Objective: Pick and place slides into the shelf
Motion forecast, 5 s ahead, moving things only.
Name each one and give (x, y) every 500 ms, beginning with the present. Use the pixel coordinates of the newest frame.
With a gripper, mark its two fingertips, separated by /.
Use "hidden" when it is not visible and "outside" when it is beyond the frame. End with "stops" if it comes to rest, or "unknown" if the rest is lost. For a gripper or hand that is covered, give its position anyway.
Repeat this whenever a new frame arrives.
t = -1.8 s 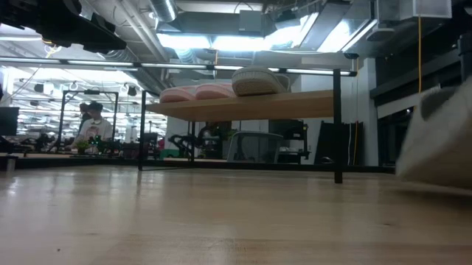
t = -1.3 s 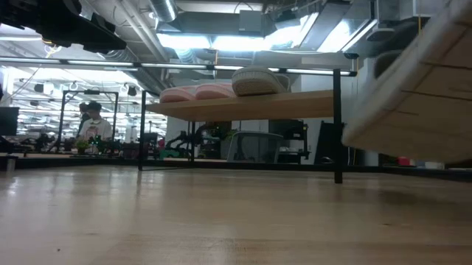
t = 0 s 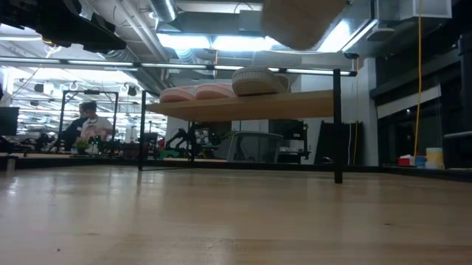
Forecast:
beige slide sandal: (302, 18) (309, 30) (312, 41) (308, 51) (308, 54) (312, 49) (313, 54) (313, 58) (314, 63) stops
robot's right gripper: outside (318, 12)/(319, 12) (319, 31)/(319, 31) (316, 43)/(316, 43) (314, 42)/(315, 42) (320, 40)/(320, 39) (322, 46)/(322, 46) (323, 48)/(324, 48) (321, 51)/(324, 49) (313, 51)/(321, 48) (298, 29)/(308, 29)

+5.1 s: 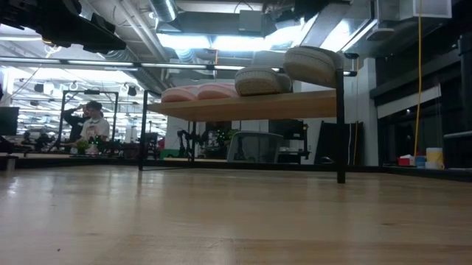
robot's left gripper: (124, 45)/(111, 41) (124, 45)/(111, 41) (124, 43)/(112, 39) outside outside outside outside stops
robot's right gripper: (296, 19)/(306, 21) (297, 21)/(306, 22) (299, 24)/(308, 22) outside (322, 0)/(329, 3) (315, 13)/(321, 16) (313, 19)/(315, 22) (308, 24)/(312, 27) (306, 43)/(309, 43) (310, 47)/(312, 45) (309, 40)/(309, 40)

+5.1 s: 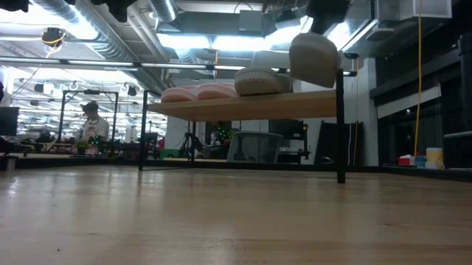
beige slide sandal: (314, 60) (313, 38) (312, 63) (316, 48) (320, 32) (350, 43) (332, 63) (326, 60) (320, 62) stops
robot's right gripper: (311, 40)/(311, 40) (314, 23)/(314, 23) (309, 45)/(309, 45) (309, 47)/(309, 47) (320, 17)/(320, 17) (352, 30)/(352, 30) (333, 42)/(333, 42) (321, 40)/(321, 40) (320, 42)/(320, 42) (319, 48)/(319, 48) (314, 50)/(314, 49)

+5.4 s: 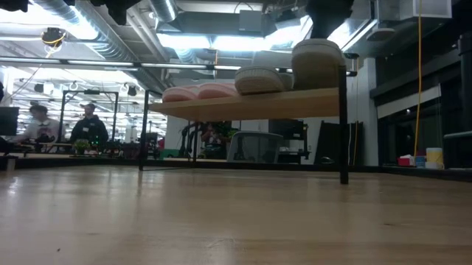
robot's left gripper: outside outside outside outside outside outside outside outside (151, 24)/(148, 16) (136, 41)/(134, 33) (136, 53)/(135, 46)
robot's right gripper: (310, 50)/(313, 49) (301, 49)/(304, 49) (302, 48)/(302, 50) (299, 52)/(299, 52) (294, 75)/(294, 75) (287, 50)/(287, 50) (291, 9)/(291, 10) outside outside outside outside

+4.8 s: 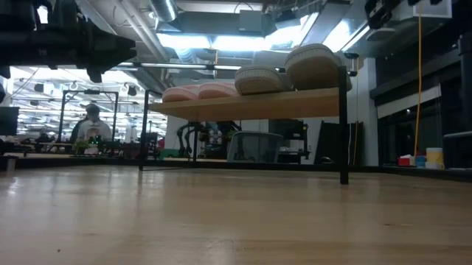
robot's left gripper: (136, 53)/(135, 45) (136, 55)/(136, 48) (136, 56)/(136, 49) (136, 74)/(136, 68) (134, 84)/(131, 79) (130, 65)/(123, 58) stops
robot's right gripper: outside outside (408, 1)/(406, 3) (410, 13)/(408, 14) (415, 41)/(414, 42) (426, 41)/(424, 42) (416, 42)/(414, 43) (388, 55)/(387, 55) stops

